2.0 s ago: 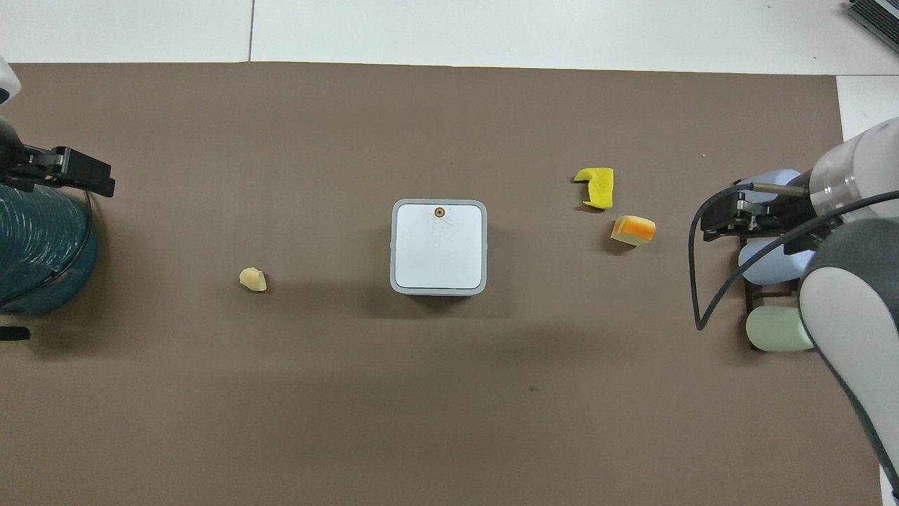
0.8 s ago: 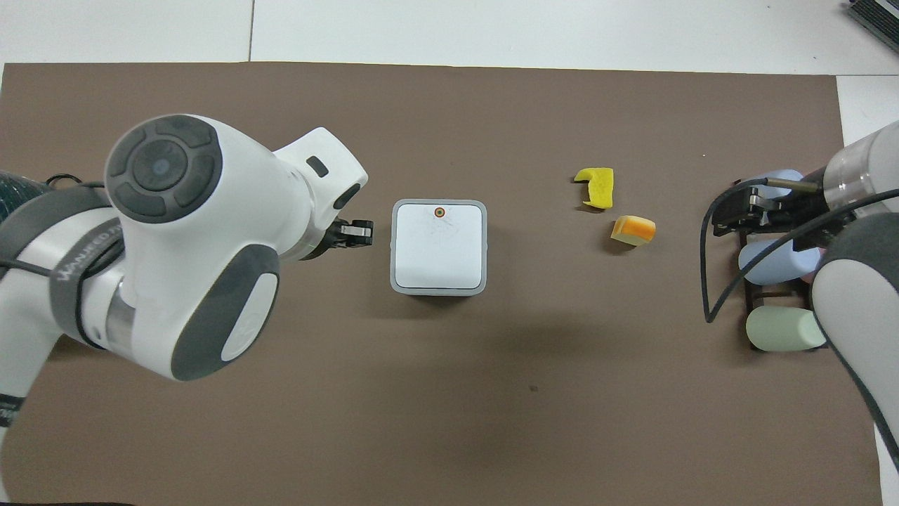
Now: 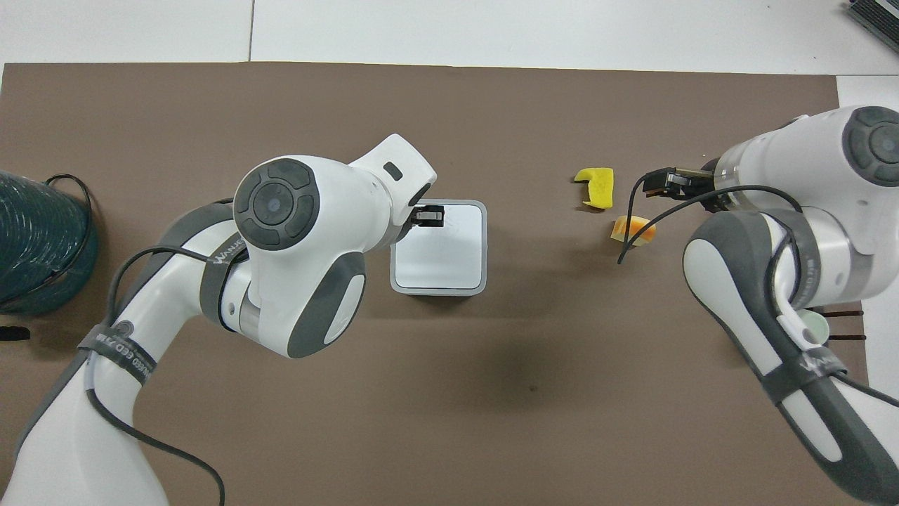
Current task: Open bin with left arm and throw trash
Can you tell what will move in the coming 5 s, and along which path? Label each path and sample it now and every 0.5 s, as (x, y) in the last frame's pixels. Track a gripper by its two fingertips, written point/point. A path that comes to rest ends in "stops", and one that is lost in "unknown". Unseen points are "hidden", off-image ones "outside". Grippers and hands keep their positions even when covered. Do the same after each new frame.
white bin lid: (438, 246) (438, 247) (438, 255) (438, 278) stops
small beige scrap: hidden hidden hidden (253, 280) (253, 280) (253, 280) (253, 281) (249, 263) (266, 244) (394, 241) hidden
orange bread piece: (634, 231) (634, 229) (635, 209) hidden hidden (458, 236) stops
robot's left gripper: (422, 213)/(421, 213) (433, 213)/(433, 213) (365, 204)/(364, 205) (295, 224)/(278, 226) (263, 248)/(218, 253) (263, 262)/(233, 265) (253, 268)/(250, 268) (250, 252)/(248, 252) (268, 221)/(266, 221) (390, 222)/(389, 222) (428, 224)/(418, 226)
robot's right gripper: (678, 205)/(627, 195) (648, 237)/(608, 231) (631, 218)/(625, 217) (557, 209)/(550, 207) (458, 229)/(452, 228) (472, 231)/(425, 222) (570, 183)/(518, 176) (609, 182)/(563, 178) (597, 190)/(580, 189) (604, 177)/(602, 177) (595, 167)/(594, 167)

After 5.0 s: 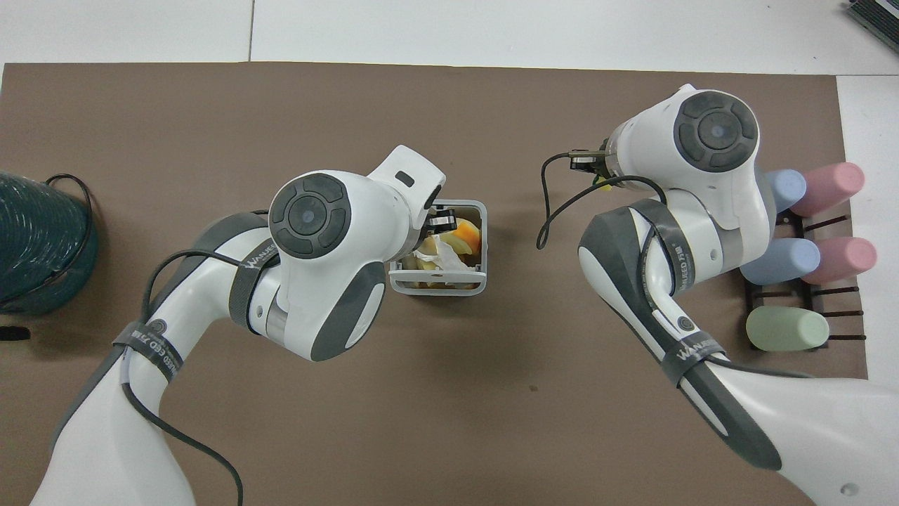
yellow sponge scrap: (611, 176) (550, 193) hidden hidden (417, 252) stops
robot's left gripper: (427, 224)/(419, 226) (442, 213)/(391, 223) (328, 183)/(273, 195) (173, 184)/(114, 187) (125, 191)/(50, 192) stops
robot's right gripper: (596, 167)/(595, 167) (541, 182)/(540, 182) (490, 207)/(489, 207) (436, 242)/(432, 241) (460, 242)/(413, 235) (529, 204)/(471, 188) (615, 192)/(550, 178) (660, 198)/(594, 182) (728, 212)/(657, 197) (794, 230)/(721, 215) (805, 231)/(732, 218)

